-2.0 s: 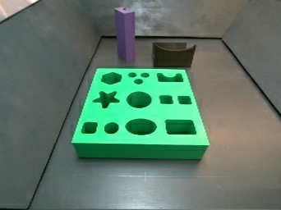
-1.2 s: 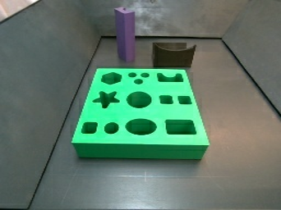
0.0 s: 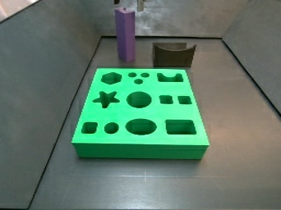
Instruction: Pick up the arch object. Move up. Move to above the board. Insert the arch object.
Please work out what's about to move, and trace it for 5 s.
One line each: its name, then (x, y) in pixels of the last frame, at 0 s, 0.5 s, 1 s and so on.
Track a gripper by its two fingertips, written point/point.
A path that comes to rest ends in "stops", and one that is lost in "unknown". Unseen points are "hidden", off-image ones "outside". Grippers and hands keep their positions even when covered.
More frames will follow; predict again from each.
purple arch block: (126, 34) (126, 34) (126, 35) (125, 33) (126, 33) (127, 20) (129, 7) (131, 1) (132, 0) (134, 1) (136, 2)
gripper: (141, 11)/(119, 5) (139, 20)/(119, 13) (133, 21)/(125, 17) (132, 19)/(124, 16) (133, 19)/(125, 16) (134, 3)/(125, 1) outside outside outside outside outside

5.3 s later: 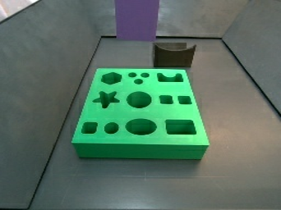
purple arch block: (137, 2) (152, 8) (167, 13) (178, 19) (184, 26) (183, 36) (181, 42) (177, 44) (172, 46) (175, 44) (175, 44)
gripper: outside outside outside outside outside (192, 14)/(174, 15) (194, 20)/(176, 21) (192, 23)/(173, 23) (184, 24)/(165, 25) (187, 22)/(169, 23) (187, 22)/(170, 23)

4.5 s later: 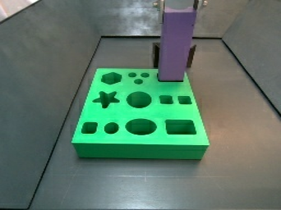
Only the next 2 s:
purple arch block: (175, 44) (175, 44) (175, 52) (175, 59) (174, 66)
gripper: (187, 22)/(169, 23) (187, 22)/(170, 23) (185, 23)/(167, 23) (185, 26)/(167, 26) (185, 47)/(169, 47)

